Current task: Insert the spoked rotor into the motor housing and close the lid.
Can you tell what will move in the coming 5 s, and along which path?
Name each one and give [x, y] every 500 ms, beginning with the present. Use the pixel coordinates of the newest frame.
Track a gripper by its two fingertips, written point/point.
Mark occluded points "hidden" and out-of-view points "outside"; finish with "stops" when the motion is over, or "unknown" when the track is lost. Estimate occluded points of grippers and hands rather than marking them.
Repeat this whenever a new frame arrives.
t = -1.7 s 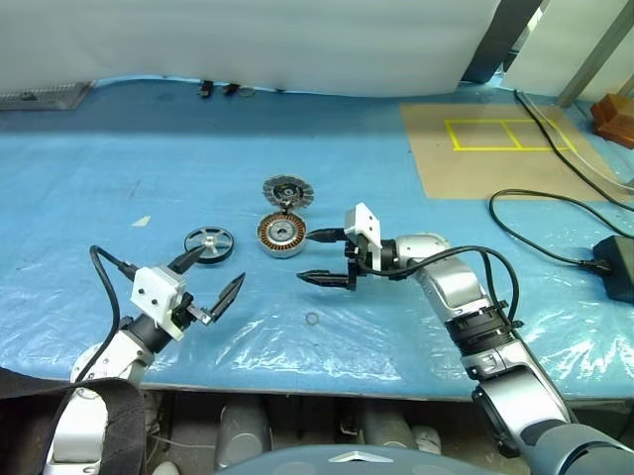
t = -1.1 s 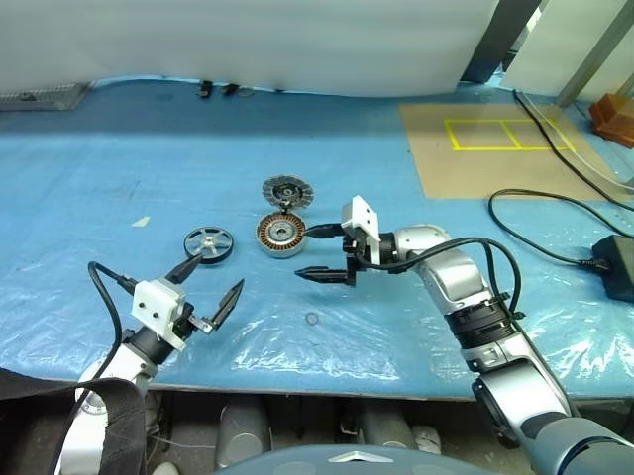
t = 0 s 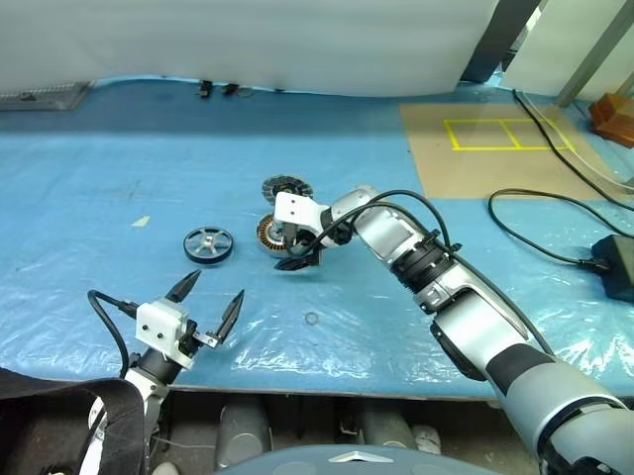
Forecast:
motor housing with copper coils: [281, 235] [277, 239] [272, 244] [268, 260] [265, 268] [262, 274] stops
round metal motor lid: [288, 192] [284, 197] [279, 203] [272, 217] [266, 223] [262, 229] stops
small metal ring: [311, 319] [311, 319] [311, 319] [311, 319] [311, 319] [311, 319] [311, 319] [311, 319] [311, 319] [311, 317] [295, 299]
left gripper: [200, 269]/[244, 289] [197, 265]/[240, 286] [193, 261]/[236, 284] [198, 267]/[239, 292] [205, 269]/[245, 296] [211, 275]/[248, 304] [217, 274]/[253, 304] [218, 276]/[256, 306] [218, 279]/[257, 308] [218, 279]/[257, 307] [215, 274]/[254, 303]
right gripper: [277, 233]/[273, 267] [274, 237]/[274, 266] [271, 242]/[274, 264] [276, 253]/[281, 285] [283, 256]/[288, 299] [296, 262]/[302, 314] [302, 284]/[309, 334] [305, 297]/[311, 334] [307, 302]/[311, 328] [307, 304]/[312, 326] [293, 291]/[295, 307]

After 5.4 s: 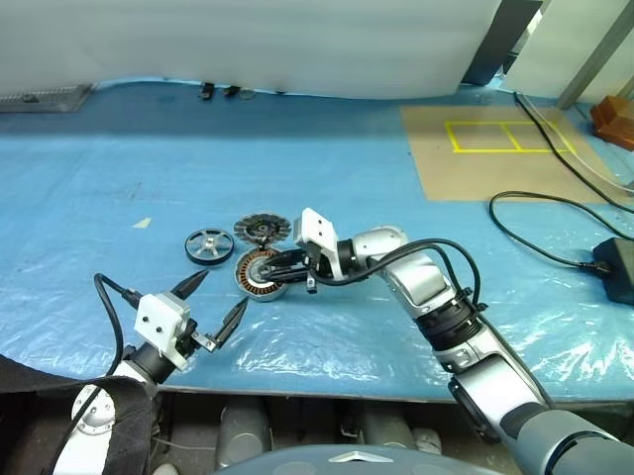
right gripper: [263, 262]/[262, 277] [254, 258]/[249, 269] [261, 264]/[257, 276] [262, 262]/[258, 275] [264, 261]/[262, 275] [262, 261]/[259, 274] [261, 262]/[257, 274] [261, 262]/[259, 276] [260, 262]/[258, 277] [259, 259]/[256, 276] [256, 260]/[252, 275]

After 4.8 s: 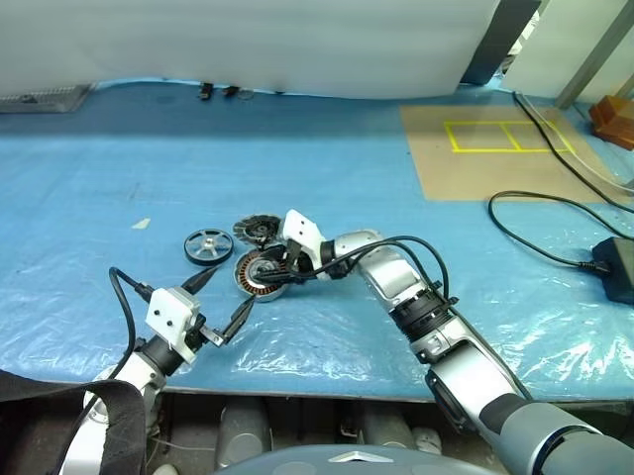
left gripper: [218, 266]/[256, 294] [216, 272]/[254, 300] [217, 266]/[254, 295] [219, 264]/[255, 294] [215, 258]/[250, 287] [198, 236]/[225, 260] [182, 215]/[200, 234] [195, 222]/[207, 240] [206, 232]/[214, 253] [201, 243]/[207, 262] [209, 248]/[215, 265]
right gripper: [259, 255]/[253, 277] [253, 266]/[251, 272] [254, 276]/[252, 282] [250, 261]/[250, 266] [254, 266]/[254, 272] [255, 276]/[255, 281] [257, 286]/[256, 291] [258, 282]/[257, 287] [255, 279]/[254, 284] [253, 277]/[252, 282] [258, 268]/[258, 272]

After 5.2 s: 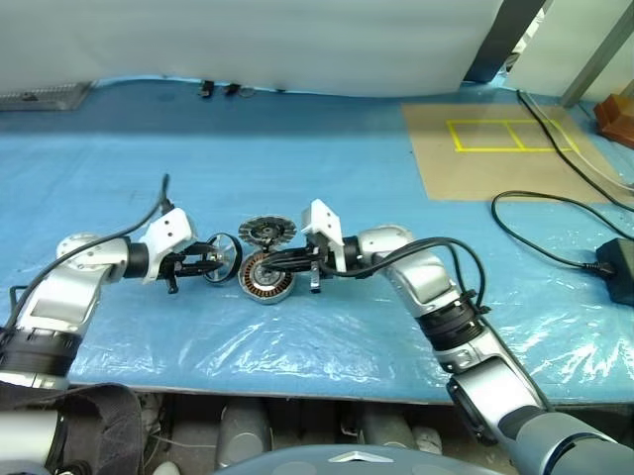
spoked rotor: [222, 258] [235, 256] [250, 261] [255, 265] [257, 267] [265, 271] stops
left gripper: [217, 248]/[223, 264] [229, 248]/[236, 264] [242, 252]/[249, 269] [247, 256]/[253, 273] [249, 258]/[256, 276] [252, 262]/[262, 287] [249, 255]/[266, 269] [257, 264]/[262, 269] [261, 259]/[263, 262] [251, 265]/[254, 268] [228, 277]/[231, 280]
right gripper: [262, 261]/[262, 265] [276, 257]/[276, 261] [287, 257]/[287, 261] [288, 257]/[288, 261] [287, 256]/[287, 260] [283, 255]/[283, 259] [282, 254]/[282, 258] [281, 249]/[281, 253] [280, 245]/[280, 249] [288, 243]/[288, 247] [300, 234]/[300, 238]

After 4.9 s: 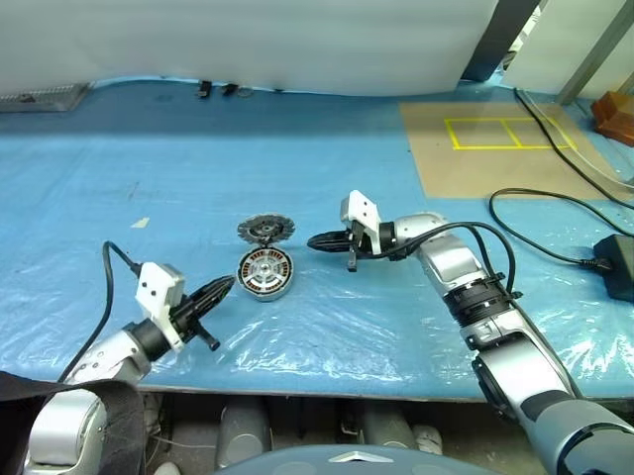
round metal motor lid: [266, 229] [263, 220] [261, 227] [266, 231] [271, 236] [276, 253] [275, 261] [273, 265] [270, 267] stops
left gripper: [232, 276]/[235, 279] [211, 282]/[214, 285] [219, 281]/[222, 284] [249, 255]/[251, 259] [278, 230]/[280, 234] [299, 239]/[299, 243] [288, 232]/[290, 235] [240, 282]/[243, 286] [230, 277]/[233, 281] [220, 272]/[223, 275] [220, 269]/[223, 272]
right gripper: [307, 241]/[307, 245] [270, 204]/[270, 208] [254, 195]/[254, 199] [278, 234]/[278, 239] [302, 273]/[302, 278] [320, 295]/[320, 300] [284, 263]/[284, 268] [268, 233]/[257, 272] [264, 240]/[255, 276] [260, 247]/[253, 280] [260, 246]/[254, 278]

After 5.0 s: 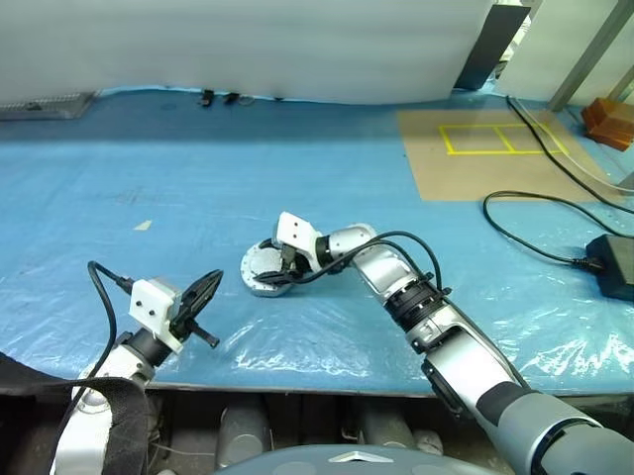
left gripper: [220, 269]/[223, 272] [228, 262]/[231, 266] [235, 270]/[238, 273] [237, 268]/[240, 271] [239, 265]/[242, 268] [246, 265]/[249, 268] [264, 263]/[267, 267] stops
right gripper: [260, 246]/[254, 278] [260, 250]/[253, 282] [256, 252]/[250, 285] [254, 253]/[251, 287] [253, 254]/[253, 289] [252, 253]/[253, 288] [254, 253]/[253, 290] [263, 247]/[260, 288] [286, 236]/[278, 272] [297, 260]/[282, 281] [284, 277]/[279, 282]

